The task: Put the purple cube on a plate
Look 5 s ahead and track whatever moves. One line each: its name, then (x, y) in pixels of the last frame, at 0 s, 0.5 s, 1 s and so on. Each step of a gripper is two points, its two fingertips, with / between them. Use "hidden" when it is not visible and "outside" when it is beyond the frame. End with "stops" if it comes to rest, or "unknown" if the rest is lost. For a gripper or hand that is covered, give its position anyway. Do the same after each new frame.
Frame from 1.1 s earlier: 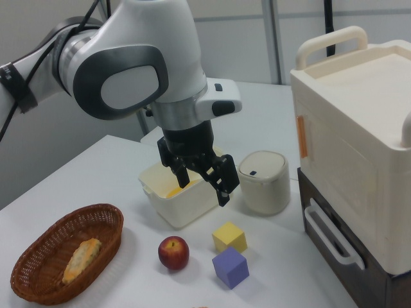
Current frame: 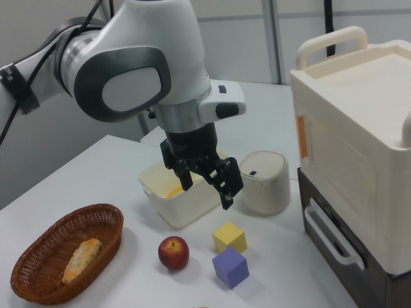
purple cube: (231, 268) (231, 268) (231, 268) (231, 268) (231, 268) (231, 268) (231, 267) (232, 267) (231, 268) (236, 270) (240, 264)
gripper: (227, 205)/(191, 188) (227, 205)/(191, 188) (227, 205)/(190, 188) (225, 209)/(188, 192) (227, 211)/(197, 196) (230, 237)/(206, 221) (230, 262)/(207, 247) (239, 271)/(217, 256) (245, 274)/(222, 259) (243, 273)/(227, 263) (242, 246)/(226, 237)

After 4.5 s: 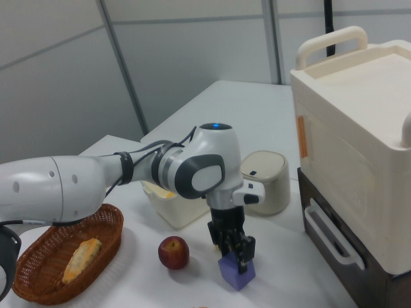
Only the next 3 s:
purple cube: (236, 270) (240, 264) (244, 258) hidden hidden hidden hidden
gripper: (243, 272)/(227, 262) (242, 245)/(226, 236) (253, 260)/(234, 250) outside/(236, 304) outside outside (266, 266)/(225, 255)

